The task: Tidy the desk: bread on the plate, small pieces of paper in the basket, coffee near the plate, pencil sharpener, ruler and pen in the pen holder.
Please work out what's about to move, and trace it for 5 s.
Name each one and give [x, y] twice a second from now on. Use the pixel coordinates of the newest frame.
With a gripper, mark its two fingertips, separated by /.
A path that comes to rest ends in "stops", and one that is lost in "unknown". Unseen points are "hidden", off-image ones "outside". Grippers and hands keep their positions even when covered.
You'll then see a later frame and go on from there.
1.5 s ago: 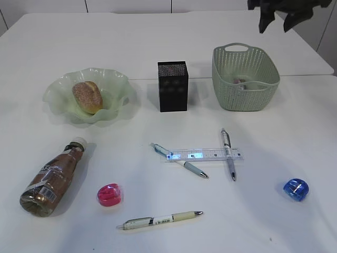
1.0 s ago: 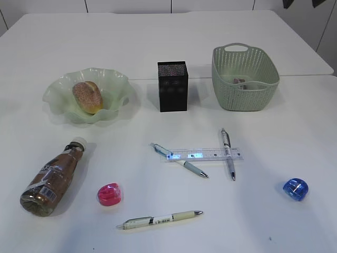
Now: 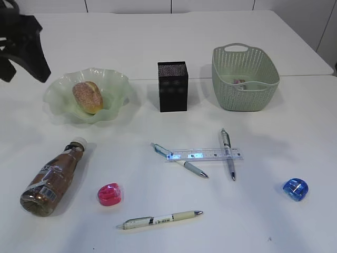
brown coffee bottle: [53, 178] [53, 178] [53, 178] [53, 178] [53, 178] [53, 178] [52, 178] [50, 179] [45, 159] [39, 141] [33, 127]
robot's left gripper: [14, 80]/[44, 80] [41, 121]/[71, 121] [48, 148]/[76, 150] [49, 161]/[76, 163] [50, 167]/[77, 169] [50, 167]/[76, 169] [50, 169]/[76, 171] [55, 171]/[71, 172] [55, 167]/[68, 168] [46, 126]/[60, 127] [33, 117]/[48, 118]
robot's right gripper: outside [335, 71]/outside stops

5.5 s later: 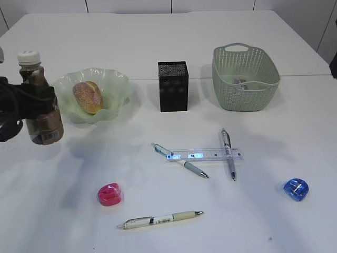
brown coffee bottle: [41, 102] [47, 107] [53, 113] [56, 117] [57, 122] [60, 124] [63, 123] [66, 119] [66, 119] [68, 120] [69, 120]
robot's left gripper: [36, 90]/[51, 91] [39, 82]/[53, 82] [47, 100]/[61, 100] [50, 106]/[63, 107] [50, 108]/[63, 109] [53, 114]/[66, 115] [60, 114]/[72, 116] [62, 110]/[74, 111] [62, 110]/[75, 111] [59, 110]/[77, 112] [61, 106]/[82, 108]
robot's right gripper: [335, 71]/outside [336, 72]/outside outside outside stops

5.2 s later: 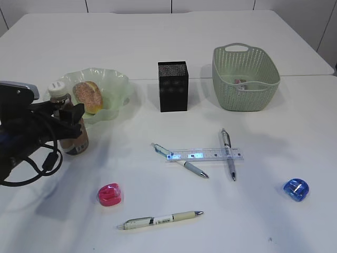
robot's left gripper: [61, 105]/[82, 108] [56, 89]/[78, 92] [46, 68]/[69, 73] [20, 47]/[47, 52] outside outside outside outside stops
robot's right gripper: outside outside outside outside [336, 90]/outside [335, 139]/outside [311, 152]/outside [302, 159]/outside [286, 168]/[321, 186] [285, 166]/[318, 184] [283, 172]/[316, 189]

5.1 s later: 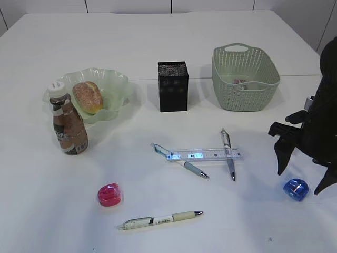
blue pencil sharpener: [296, 189] [296, 189] [296, 189] [296, 189] [295, 189] [293, 187] [291, 185] [290, 185] [287, 183] [288, 183] [289, 180]
robot's right gripper: [283, 172]/[316, 190] [285, 174]/[318, 191] [281, 185]/[314, 201] [277, 179]/[309, 196] [276, 181]/[307, 198] [273, 177]/[303, 194] [273, 176]/[301, 192] [274, 180]/[300, 194] [277, 181]/[296, 191] [277, 183]/[296, 191] [278, 182]/[297, 186]

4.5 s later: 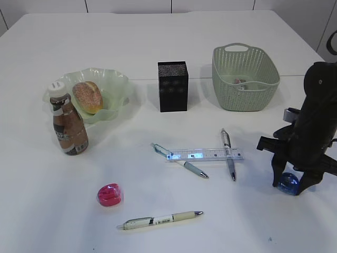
blue pencil sharpener: [288, 183] [288, 178] [273, 141] [250, 90] [221, 46] [204, 15] [185, 17] [180, 25] [179, 35] [176, 41] [177, 42]
robot's right gripper: [277, 183]/[296, 191] [278, 181]/[297, 185] [271, 155]/[288, 156] [239, 92]/[253, 92] [212, 48]/[223, 46] [197, 13]/[207, 9] [179, 25]/[189, 20] [172, 27]/[183, 23] [172, 44]/[182, 39] [168, 46]/[178, 42] [171, 47]/[181, 42]

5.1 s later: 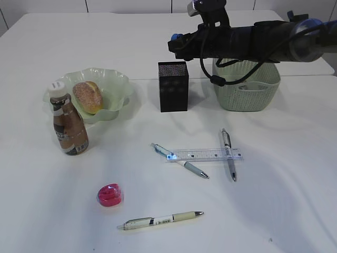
blue pencil sharpener: [177, 42] [177, 47] [177, 49] hidden hidden hidden hidden hidden hidden hidden hidden
robot's left gripper: outside outside outside outside outside outside outside outside outside outside/[1, 149] [37, 163]/[46, 185]
robot's right gripper: [171, 47]/[181, 42] [171, 52]/[181, 47] [170, 53]/[182, 49] [169, 56]/[182, 52] [169, 59]/[182, 56] [179, 60]/[193, 56] [214, 70]/[231, 67] [238, 40]/[259, 39] [243, 31]/[266, 31] [256, 83]/[278, 81] [262, 89]/[285, 86]

